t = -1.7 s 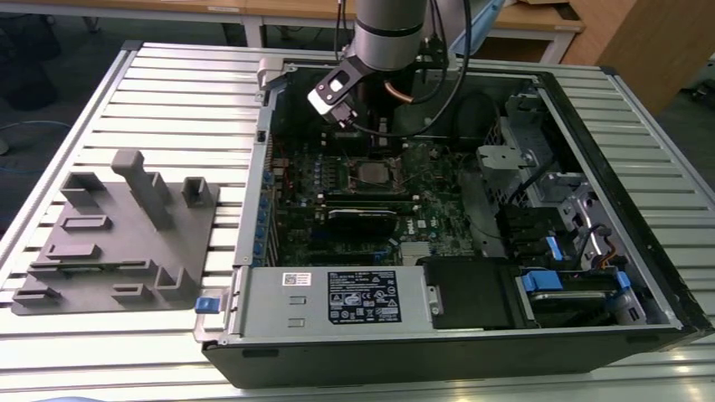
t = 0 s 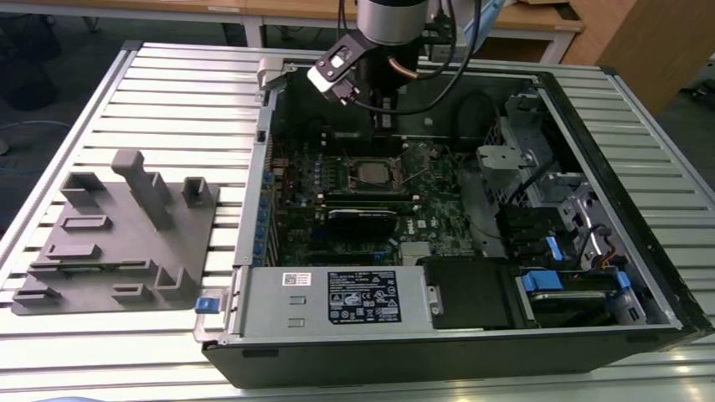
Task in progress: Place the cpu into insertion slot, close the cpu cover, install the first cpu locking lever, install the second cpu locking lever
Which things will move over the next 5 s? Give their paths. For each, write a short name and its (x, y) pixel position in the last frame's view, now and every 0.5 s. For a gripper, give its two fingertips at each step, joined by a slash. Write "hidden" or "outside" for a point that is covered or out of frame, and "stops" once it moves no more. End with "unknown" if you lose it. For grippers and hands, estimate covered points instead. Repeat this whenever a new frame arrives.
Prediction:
gripper: (378, 149)/(378, 149) (380, 149)/(380, 149) (383, 149)/(383, 149) (385, 149)/(385, 149) (385, 149)/(385, 149) (388, 149)/(388, 149) (394, 149)/(394, 149) (401, 150)/(401, 149) stops

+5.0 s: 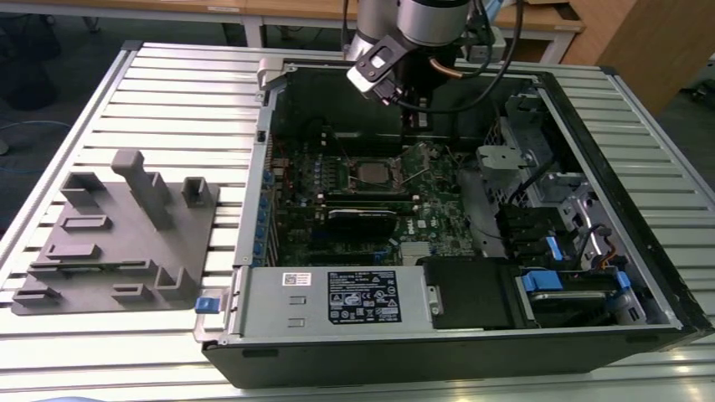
gripper: (407, 148)/(407, 148) (407, 147)/(407, 147) (408, 147)/(408, 147) (408, 147)/(408, 146) (408, 146)/(408, 146) (412, 146)/(411, 146) (419, 147)/(419, 146) (427, 147)/(427, 147) (434, 148)/(434, 147) (441, 148)/(441, 148) (441, 152)/(441, 152)

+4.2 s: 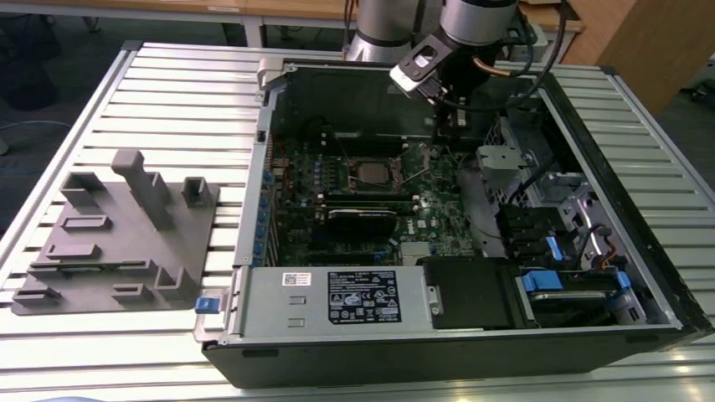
gripper: (437, 148)/(437, 148) (442, 150)/(442, 149) (441, 153)/(441, 153) (439, 157)/(439, 157) (438, 160)/(438, 160) (438, 160)/(438, 160) (438, 160)/(438, 160) (437, 160)/(437, 160) (437, 161)/(437, 161) (436, 162)/(436, 162) (428, 162)/(428, 162)

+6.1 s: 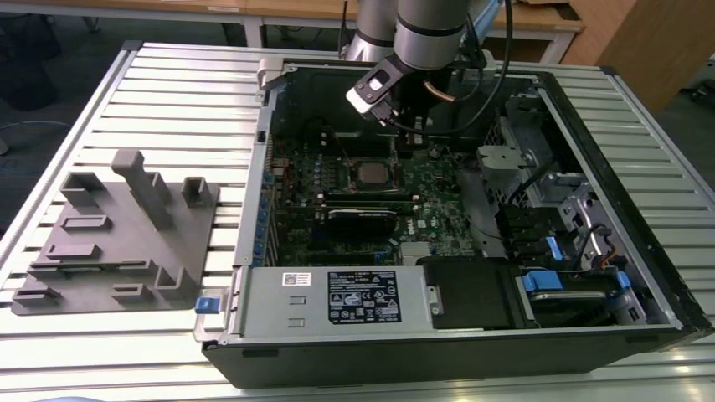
metal cpu cover: (392, 160) (381, 167) (372, 172) stops
gripper: (404, 161)/(404, 161) (403, 161)/(403, 161) (403, 161)/(403, 161) (402, 162)/(402, 161) (400, 162)/(400, 162) (390, 164)/(390, 164) (382, 165)/(382, 165) (380, 165)/(380, 165) stops

